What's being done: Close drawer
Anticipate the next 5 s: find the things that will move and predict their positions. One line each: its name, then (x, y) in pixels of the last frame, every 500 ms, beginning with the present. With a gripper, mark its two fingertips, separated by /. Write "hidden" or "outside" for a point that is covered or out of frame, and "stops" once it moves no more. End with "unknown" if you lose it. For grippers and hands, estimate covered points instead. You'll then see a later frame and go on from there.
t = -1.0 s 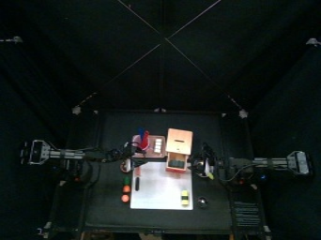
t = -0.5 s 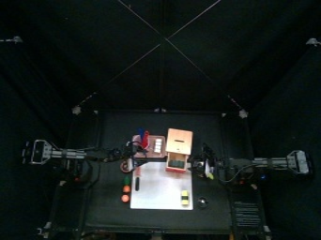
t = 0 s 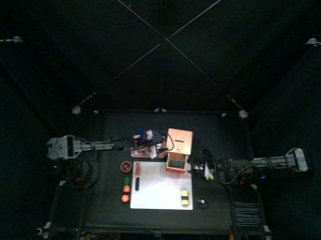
wooden drawer with red front: (177, 162) (177, 162) (177, 162) (177, 162) (177, 162) (177, 162) (177, 161) (178, 156) (179, 150) stops
robot's left gripper: (168, 140)/(170, 150) (178, 138)/(180, 147) (182, 130)/(183, 134) (184, 126)/(185, 131) (183, 125)/(184, 129) stops
robot's right gripper: (188, 173)/(189, 164) (188, 174)/(188, 172) (187, 177)/(187, 175) (184, 183)/(184, 182) (179, 185)/(179, 184) (174, 185)/(175, 185) (174, 176)/(175, 175) (177, 169)/(178, 168) (179, 160)/(180, 159) (180, 156)/(180, 156) (176, 166)/(176, 165)

